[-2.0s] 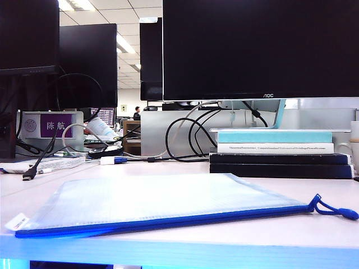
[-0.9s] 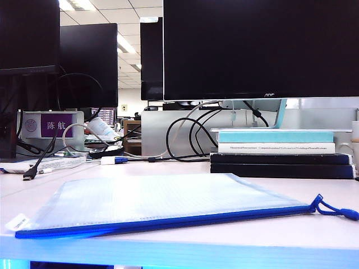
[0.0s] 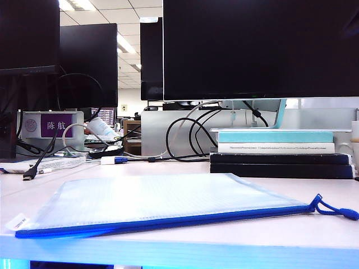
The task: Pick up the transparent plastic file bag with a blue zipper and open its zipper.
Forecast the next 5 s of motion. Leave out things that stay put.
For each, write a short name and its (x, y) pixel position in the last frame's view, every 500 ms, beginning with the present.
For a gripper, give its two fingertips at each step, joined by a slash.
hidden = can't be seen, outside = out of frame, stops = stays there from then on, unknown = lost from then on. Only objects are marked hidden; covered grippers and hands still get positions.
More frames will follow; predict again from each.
transparent file bag with blue zipper: (157, 202) (157, 202) (157, 202) (157, 202) (157, 202) (148, 199) (117, 188) (105, 163) (96, 141) (91, 129) (92, 130)
robot's left gripper: outside outside/(7, 101) (37, 157)/(33, 172) (66, 139)/(68, 153) (64, 141)/(67, 155) (63, 142)/(66, 156) (111, 105)/(142, 104) (184, 40)/outside (179, 85)/(225, 58) (161, 82)/(205, 62) (184, 79)/(188, 78)
robot's right gripper: (344, 28)/(345, 29) (291, 85)/(291, 86) (296, 159)/(306, 163) (266, 188)/(287, 192) (289, 191)/(311, 202) (278, 219)/(279, 220) (239, 150)/(240, 151) (191, 103)/(191, 104) (170, 59)/(170, 60) (162, 45)/(162, 47) (158, 32)/(159, 33)

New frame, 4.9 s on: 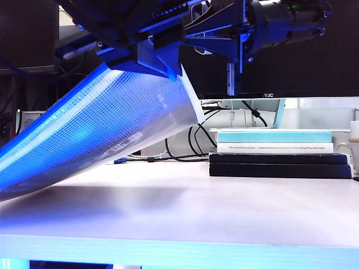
transparent file bag with blue zipper: (91, 128) (90, 142) (71, 121) (75, 114) (85, 114) (90, 110) (100, 117) (108, 116) (123, 107) (147, 104) (174, 121)
robot's left gripper: (184, 79)/(187, 78) (155, 43)/(158, 42) outside outside outside outside outside (88, 37)/(90, 35) (12, 123)/(14, 124) outside outside
robot's right gripper: (158, 32)/(159, 33) (176, 27)/(177, 45) (186, 9)/(184, 43) outside/(152, 26) outside/(110, 3) (112, 4)/(113, 6) (129, 25)/(129, 25) (138, 33)/(138, 33) (152, 6)/(153, 7) (187, 13)/(187, 14) (203, 36)/(204, 37)

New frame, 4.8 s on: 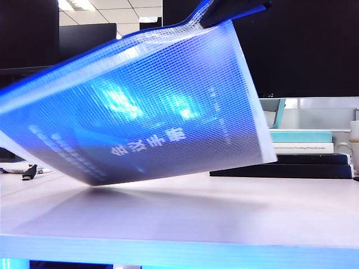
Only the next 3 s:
transparent file bag with blue zipper: (144, 106) (209, 138) (237, 171) (242, 195) stops
robot's left gripper: outside outside/(0, 137) (0, 110)/(35, 109) outside outside outside outside
robot's right gripper: (192, 19)/(193, 20) (235, 82)/(235, 82) (269, 119)/(279, 115) outside outside outside outside

